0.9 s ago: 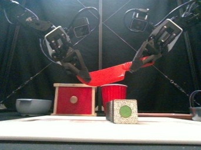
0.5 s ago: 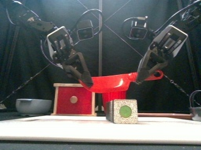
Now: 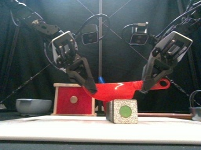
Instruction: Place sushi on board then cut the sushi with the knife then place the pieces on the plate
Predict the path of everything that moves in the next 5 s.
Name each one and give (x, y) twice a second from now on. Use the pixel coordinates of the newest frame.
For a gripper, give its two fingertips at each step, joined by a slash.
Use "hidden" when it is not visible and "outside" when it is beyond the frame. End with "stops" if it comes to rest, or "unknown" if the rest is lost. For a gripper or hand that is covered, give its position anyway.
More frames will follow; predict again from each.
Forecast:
red plastic knife: (124, 89) (125, 92) (125, 97) (124, 103) (124, 105) (125, 91) (127, 83) (129, 87) (130, 93) (131, 101) (130, 106)
left gripper: (95, 93)/(92, 91) (95, 93)/(93, 91) (95, 99)/(93, 97) (95, 106)/(93, 104) (95, 108)/(93, 106) (96, 95)/(94, 93) (97, 88)/(94, 86) (97, 91)/(94, 89) (96, 97)/(93, 94) (95, 104)/(93, 101) (95, 109)/(93, 107)
right gripper: (144, 92)/(142, 91) (146, 97)/(144, 96) (145, 102)/(143, 101) (144, 108)/(142, 106) (144, 109)/(142, 107) (146, 94)/(144, 93) (149, 86)/(147, 85) (152, 91)/(149, 89) (153, 98)/(150, 96) (154, 106)/(151, 104) (153, 111)/(150, 109)

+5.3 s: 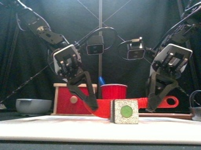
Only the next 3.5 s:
red plastic knife: (128, 107) (130, 99) (132, 91) (133, 86) (133, 93) (134, 105) (136, 100) (138, 84)
toy sushi with green centre: (125, 111) (125, 111) (125, 111) (125, 111) (126, 111) (127, 112) (130, 112) (130, 112)
left gripper: (95, 110)/(93, 108) (96, 103)/(94, 100) (97, 95)/(94, 93) (98, 91)/(95, 89) (97, 99)/(94, 96) (95, 112)/(93, 109) (94, 106)/(92, 104) (95, 87)/(93, 85)
right gripper: (151, 111)/(148, 110) (154, 103)/(151, 102) (158, 95)/(154, 94) (160, 90)/(157, 88) (160, 97)/(157, 95) (162, 108)/(159, 107) (166, 103)/(162, 101) (167, 89)/(163, 88)

